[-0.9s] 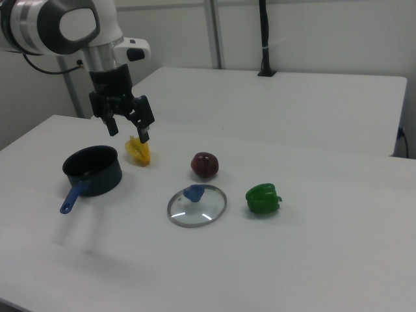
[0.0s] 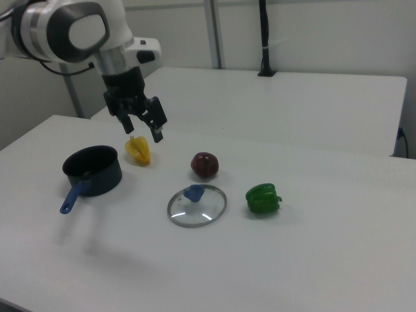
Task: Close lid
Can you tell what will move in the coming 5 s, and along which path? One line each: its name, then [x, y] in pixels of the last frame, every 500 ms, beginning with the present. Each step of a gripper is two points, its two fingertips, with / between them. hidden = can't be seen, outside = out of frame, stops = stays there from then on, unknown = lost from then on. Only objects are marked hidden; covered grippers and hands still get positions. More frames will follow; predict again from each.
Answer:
glass lid with blue knob: [197, 205] [197, 205] [197, 205] [197, 205] [197, 204] [188, 198] [154, 178] [121, 157] [104, 154] [93, 157] [91, 158]
gripper: [159, 140]/[133, 132] [181, 169]/[160, 156] [199, 195]/[181, 181] [205, 201]/[187, 188] [203, 199]/[191, 191] [204, 196]/[192, 188] [187, 171]/[176, 163] [135, 146]/[123, 140] [96, 143]/[84, 139] [94, 149]/[81, 146] [96, 151]/[83, 148]

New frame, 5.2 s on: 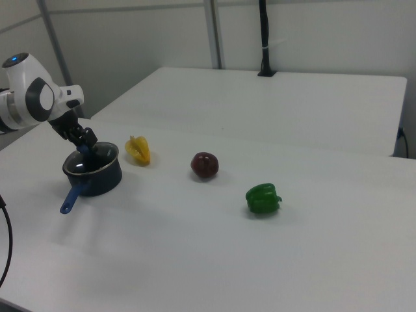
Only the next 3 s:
gripper: [96, 151]/[83, 147] [95, 150]/[82, 147] [93, 152]/[81, 148] [95, 151]/[78, 146] [98, 132]/[79, 125] [137, 119]/[113, 116] [156, 136]/[127, 131]

